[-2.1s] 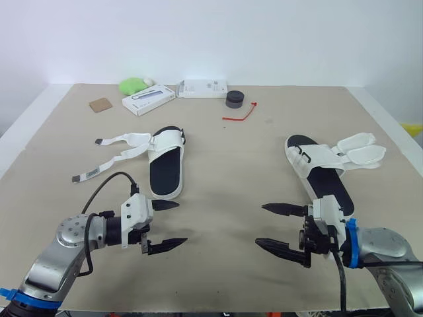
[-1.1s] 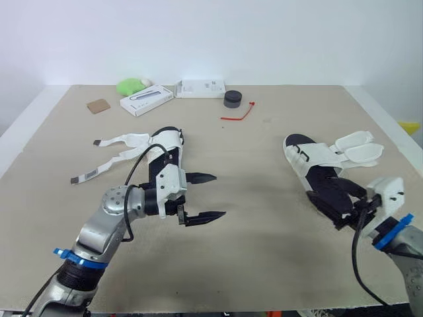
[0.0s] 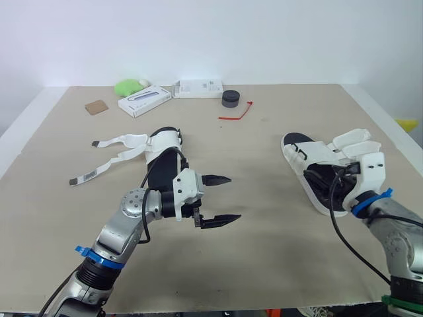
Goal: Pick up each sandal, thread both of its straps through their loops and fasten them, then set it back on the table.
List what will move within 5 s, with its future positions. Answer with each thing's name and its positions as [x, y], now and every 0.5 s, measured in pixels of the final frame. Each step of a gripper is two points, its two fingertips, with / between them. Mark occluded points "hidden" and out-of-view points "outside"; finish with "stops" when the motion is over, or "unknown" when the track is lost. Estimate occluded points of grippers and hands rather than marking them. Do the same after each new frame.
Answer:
white and black sandal: [321, 172] [319, 171] [317, 170] [306, 174] [259, 198] [249, 216] [251, 212] [250, 206] [249, 202] stops
left gripper: [231, 180]/[241, 215] [228, 178]/[238, 213] [224, 177]/[235, 211] [219, 176]/[228, 211] [206, 181]/[211, 217] [205, 190]/[209, 226] [206, 192]/[210, 228] [204, 191]/[209, 227] [205, 188]/[210, 224] [206, 194]/[207, 210] [207, 201]/[207, 204]
right gripper: [308, 170]/[303, 172] [303, 166]/[299, 168] [299, 162]/[294, 164] [290, 165]/[284, 170] [266, 197]/[254, 217] [262, 214]/[251, 239] [262, 209]/[251, 235] [261, 202]/[255, 240] [264, 199]/[269, 238] [263, 194]/[266, 210] [257, 176]/[259, 180]

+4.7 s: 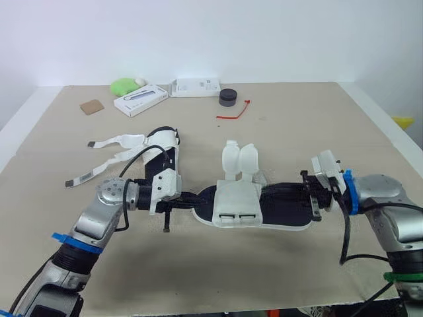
left gripper: [206, 199]/[206, 202] [208, 202]/[208, 205] [210, 205]/[210, 208] [210, 206]/[210, 208] [210, 206]/[210, 209] [210, 206]/[210, 209] [211, 207]/[211, 210] [210, 208]/[210, 210] stops
right gripper: [260, 190]/[260, 194] [255, 168]/[257, 171] [250, 147]/[254, 153] [242, 137]/[249, 155] [241, 137]/[247, 150] [246, 133]/[250, 140] [250, 136]/[254, 150] [245, 144]/[250, 161] [239, 138]/[246, 158] [237, 140]/[245, 160] [236, 142]/[245, 163]

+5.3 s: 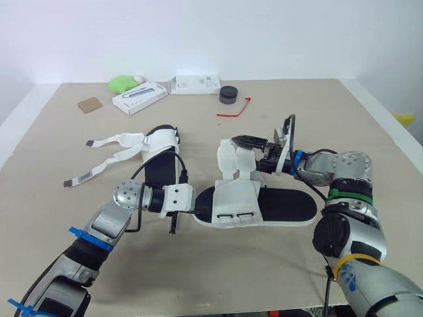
right gripper: [231, 139]/[243, 163] [235, 126]/[243, 151] [240, 118]/[241, 140] [240, 125]/[241, 133] [237, 147]/[239, 150] [237, 163]/[240, 174] [240, 168]/[246, 192] [243, 174]/[251, 210] [264, 223]/[263, 222] [257, 257]/[257, 232] [243, 265]/[248, 249]

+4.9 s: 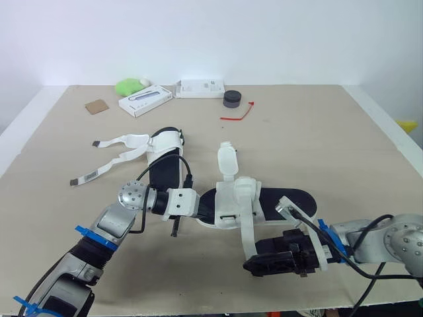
right gripper: [243, 266]/[249, 247] [243, 260]/[246, 258] [241, 186]/[243, 187] [243, 189]/[246, 190] [246, 192]/[249, 193] [246, 198]/[249, 199] [245, 205]/[247, 206] [243, 205]/[245, 206] [241, 190]/[244, 192] [240, 189]/[244, 191] [240, 204]/[243, 204]

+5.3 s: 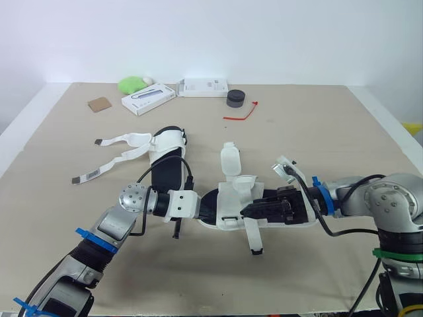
right gripper: [240, 212]/[243, 212] [241, 226]/[246, 218] [243, 240]/[249, 225] [247, 252]/[252, 233] [253, 260]/[257, 245] [264, 282]/[260, 247] [259, 239]/[268, 250] [240, 232]/[253, 248] [239, 242]/[247, 250] [241, 248]/[245, 250] [238, 223]/[241, 225]

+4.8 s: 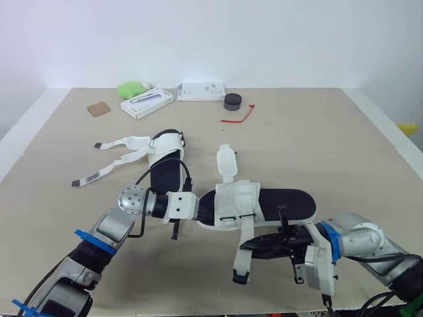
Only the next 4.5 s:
right gripper: [239, 246]/[243, 248] [236, 188]/[238, 190] [235, 178]/[238, 176] [239, 179]/[241, 178] [242, 178]/[251, 170] [243, 158]/[263, 137] [229, 161]/[232, 159] [239, 171]/[242, 169] [243, 178]/[246, 176] [242, 170]/[245, 168]

